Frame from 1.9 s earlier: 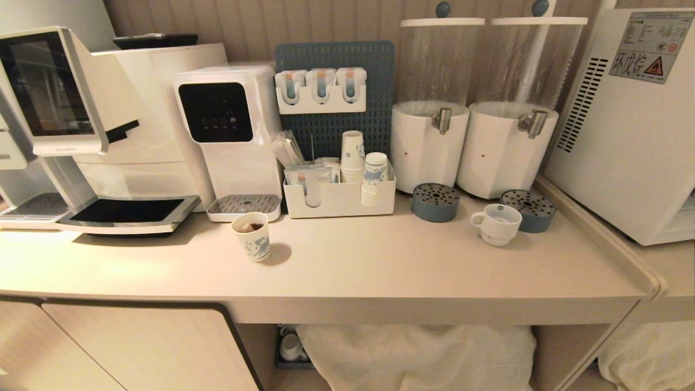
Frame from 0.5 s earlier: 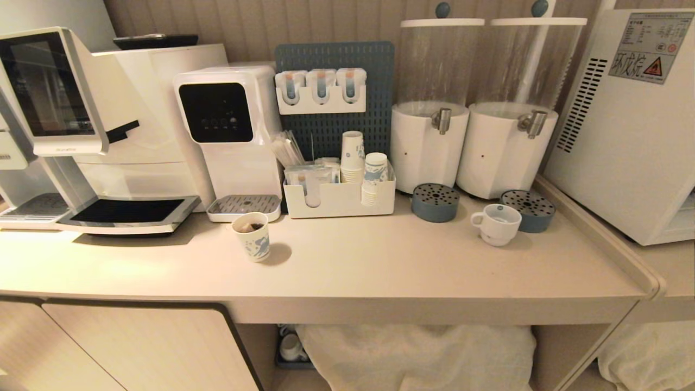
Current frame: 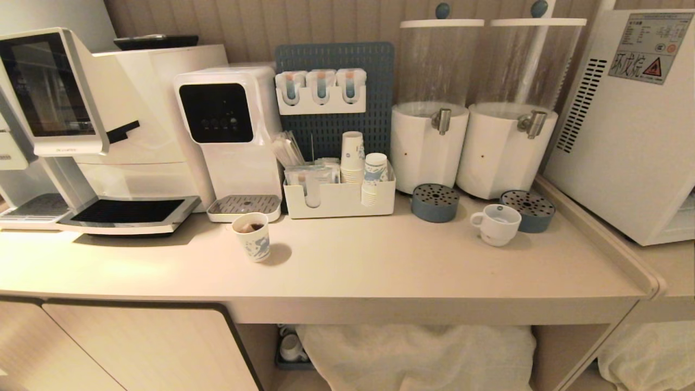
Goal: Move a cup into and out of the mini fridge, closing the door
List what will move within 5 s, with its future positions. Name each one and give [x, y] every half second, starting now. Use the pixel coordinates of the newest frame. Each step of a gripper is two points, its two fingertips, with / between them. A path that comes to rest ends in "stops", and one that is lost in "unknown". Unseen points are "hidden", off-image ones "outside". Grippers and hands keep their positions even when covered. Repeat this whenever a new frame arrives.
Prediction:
white-framed glass mini fridge door: hidden hidden hidden hidden hidden hidden hidden [686, 203] [678, 200] [665, 182] [647, 176]

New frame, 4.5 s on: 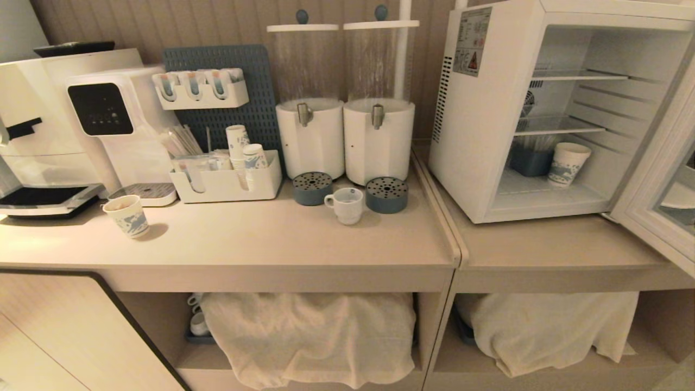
white-framed glass mini fridge door: [665, 180] [646, 175] [627, 171] [608, 169] [586, 173] [569, 176] stops

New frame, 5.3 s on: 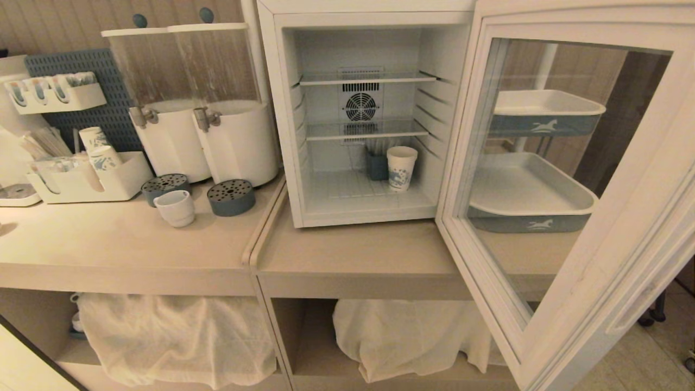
white-framed glass mini fridge door: [569, 176] [504, 157] [439, 139] [378, 121] [376, 115] stops
robot's right gripper: [651, 190]/[650, 189] [538, 183]/[537, 183] [445, 164]/[446, 164] [425, 144]/[426, 144] [416, 150]/[417, 150] [423, 163]/[424, 163] [474, 154]/[475, 154] [676, 174]/[677, 174] outside outside outside

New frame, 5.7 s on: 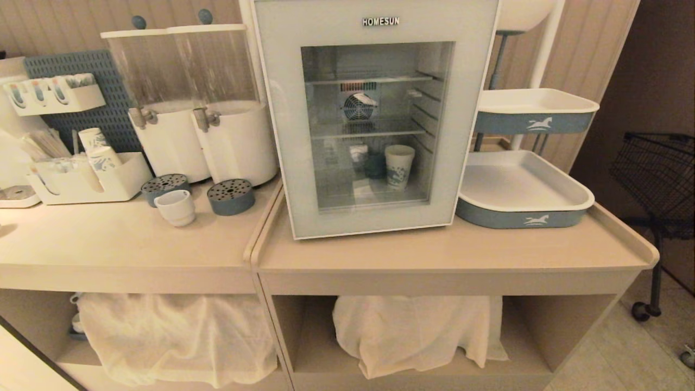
white-framed glass mini fridge door: [376, 115] [428, 113] [454, 107] [491, 105] [532, 105] [576, 105] [615, 108] [636, 114] [651, 130] [665, 148] [667, 152]

